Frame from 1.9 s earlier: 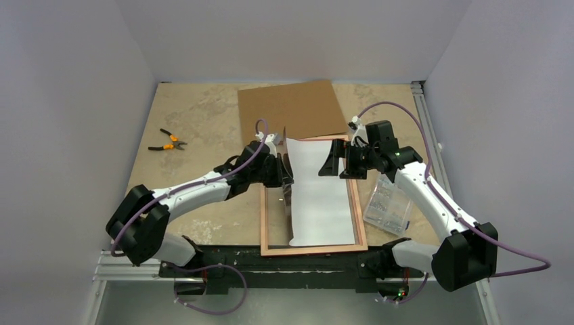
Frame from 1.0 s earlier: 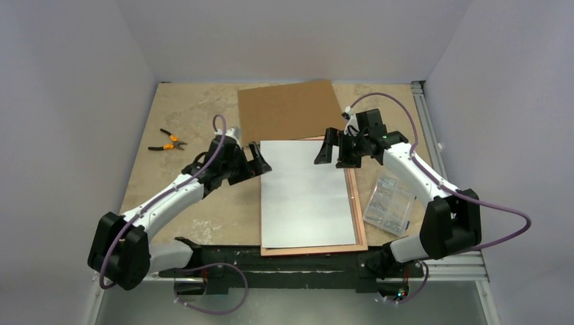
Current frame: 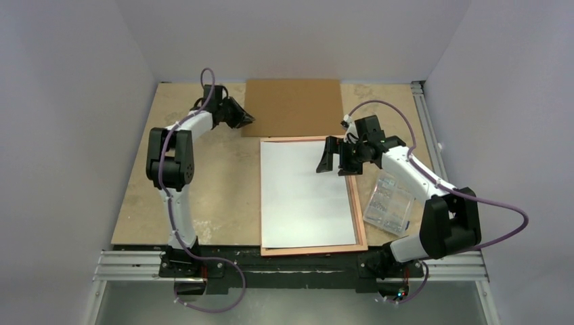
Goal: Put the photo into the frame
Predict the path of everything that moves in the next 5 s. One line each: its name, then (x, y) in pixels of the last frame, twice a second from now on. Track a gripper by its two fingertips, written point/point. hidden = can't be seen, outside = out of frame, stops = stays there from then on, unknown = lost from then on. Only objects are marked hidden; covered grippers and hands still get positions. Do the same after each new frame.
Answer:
robot's left gripper: (252, 120)/(254, 119) (250, 159)/(257, 153) (265, 182)/(270, 179) (273, 188)/(277, 186) (264, 186)/(276, 183) (254, 193)/(265, 190) (262, 195)/(262, 195) (268, 191)/(268, 191) (277, 191)/(277, 191) (279, 186)/(279, 186) (269, 183)/(269, 183)
robot's right gripper: (318, 170)/(337, 173) (318, 175)/(338, 179) (324, 180)/(345, 183) (329, 181)/(350, 184) (329, 182)/(351, 185) (329, 183)/(350, 186) (329, 184)/(351, 186) (328, 184)/(350, 187) (328, 184)/(349, 187) (327, 184)/(348, 186) (338, 179)/(362, 184)

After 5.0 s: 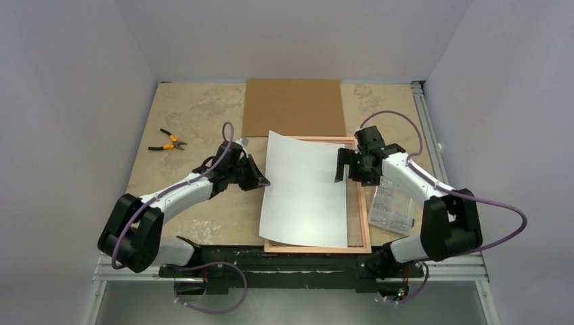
white photo sheet: (306, 191) (310, 192) (310, 192) (308, 191) (308, 191) (309, 190) (307, 190) (306, 183) (306, 175) (308, 171) (312, 171)
wooden picture frame: (317, 193) (317, 193) (318, 193) (318, 193) (318, 193) (312, 192) (301, 192) (295, 193) stops
robot's left gripper: (269, 183)/(269, 183) (273, 183)/(273, 183) (274, 185)/(274, 185) (270, 182)/(270, 182) (270, 182)/(270, 182) (272, 183)/(272, 183) (279, 180)/(279, 180) (280, 158)/(280, 158) (288, 154)/(288, 154) (292, 145)/(292, 145) (301, 142)/(301, 142)
robot's right gripper: (337, 180)/(360, 184) (338, 179)/(361, 184) (333, 179)/(356, 184) (335, 179)/(358, 185) (345, 173)/(368, 180) (335, 179)/(356, 186) (325, 179)/(345, 186) (322, 179)/(341, 187) (329, 168)/(347, 177) (333, 166)/(351, 177) (339, 163)/(357, 175)

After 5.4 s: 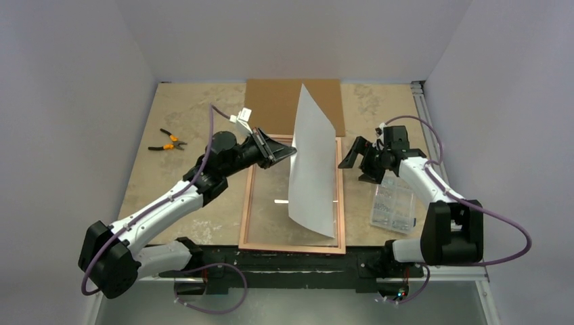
white photo sheet: (315, 171) (310, 188) (303, 191) (298, 193) (296, 194) (304, 192) (309, 191) stops
wooden picture frame: (294, 193) (294, 193) (294, 193) (294, 193) (296, 193) (304, 191) (309, 190) stops
robot's left gripper: (294, 149)/(294, 149) (282, 182)/(282, 182) (277, 187)/(283, 185) (245, 182)/(270, 177) (243, 199)/(264, 193) (259, 198)/(266, 196) (258, 196)/(275, 192) (240, 152)/(256, 141) (232, 122)/(246, 108) (242, 120)/(255, 104) (244, 117)/(254, 102)
robot's right gripper: (340, 166)/(358, 177) (341, 167)/(358, 178) (340, 175)/(358, 186) (340, 175)/(358, 186) (339, 178)/(357, 189) (334, 179)/(352, 188) (336, 179)/(357, 186) (337, 136)/(357, 145) (340, 107)/(356, 118) (326, 104)/(341, 116) (327, 101)/(340, 114)

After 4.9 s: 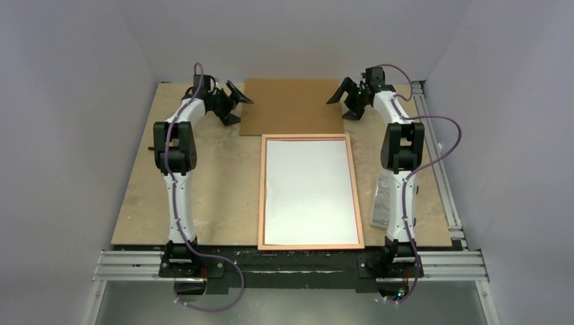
brown backing board: (292, 106) (289, 100) (293, 136) (297, 168) (302, 184) (304, 186) (291, 185) (288, 184) (288, 184) (289, 181) (290, 173)
robot's left gripper: (244, 118)/(254, 102) (238, 100)/(248, 85) (243, 157)/(259, 144) (243, 210)/(263, 201) (253, 220)/(273, 213) (256, 226)/(277, 219) (249, 232)/(271, 224) (253, 233)/(273, 224) (256, 232)/(276, 224) (256, 232)/(276, 224) (239, 232)/(261, 225)
robot's right gripper: (327, 102)/(340, 115) (328, 88)/(339, 102) (334, 120)/(348, 132) (332, 158)/(348, 167) (341, 162)/(363, 170) (342, 163)/(363, 170) (323, 139)/(344, 145) (327, 161)/(347, 168) (321, 192)/(330, 202) (321, 194)/(327, 203) (326, 188)/(326, 188)

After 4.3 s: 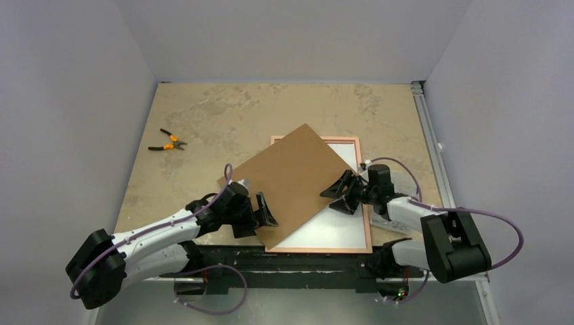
brown backing board: (288, 184) (289, 176) (291, 169) (292, 169) (293, 169) (291, 169) (280, 162) (276, 158) (274, 157) (273, 156) (277, 150)
robot's left gripper: (256, 232)/(276, 224) (250, 234)/(270, 227) (234, 214)/(257, 211) (266, 188)/(292, 198) (284, 191)/(308, 205) (289, 185)/(301, 192) (280, 178)/(280, 178) (259, 150)/(259, 150) (222, 133)/(222, 133) (249, 144)/(249, 144) (245, 144)/(245, 144)
robot's right gripper: (321, 195)/(328, 205) (324, 194)/(326, 197) (328, 172)/(328, 172) (329, 164)/(329, 164) (329, 164)/(329, 164) (328, 166)/(328, 166) (323, 158)/(327, 166) (322, 150)/(331, 163) (323, 147)/(330, 156) (318, 167)/(319, 176) (321, 162)/(316, 169)

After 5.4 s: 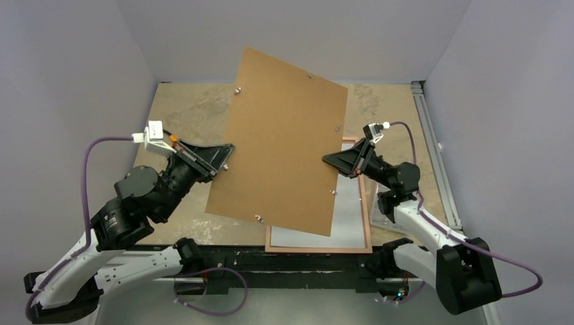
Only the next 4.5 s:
white photo sheet: (317, 194) (317, 194) (317, 194) (317, 194) (317, 194) (317, 192) (308, 186) stops
wooden picture frame: (317, 193) (317, 193) (317, 193) (317, 193) (317, 193) (317, 192) (308, 186) stops
brown backing board: (280, 145) (282, 151) (290, 151) (320, 161) (331, 161) (331, 161) (327, 166) (324, 167) (312, 173) (309, 175)
robot's left gripper: (231, 145)/(231, 145) (221, 165)/(239, 155) (221, 181)/(245, 172) (249, 188)/(270, 183) (263, 197)/(277, 196) (270, 198)/(272, 198) (262, 192)/(263, 192) (253, 187)/(269, 184) (245, 197)/(258, 194) (251, 202)/(259, 199)
robot's right gripper: (323, 158)/(322, 159) (321, 156)/(321, 156) (326, 147)/(326, 147) (348, 154)/(348, 154) (356, 154)/(356, 154) (356, 154)/(356, 154) (353, 158)/(353, 158) (349, 159)/(349, 159) (337, 162)/(337, 162) (332, 164)/(332, 164)

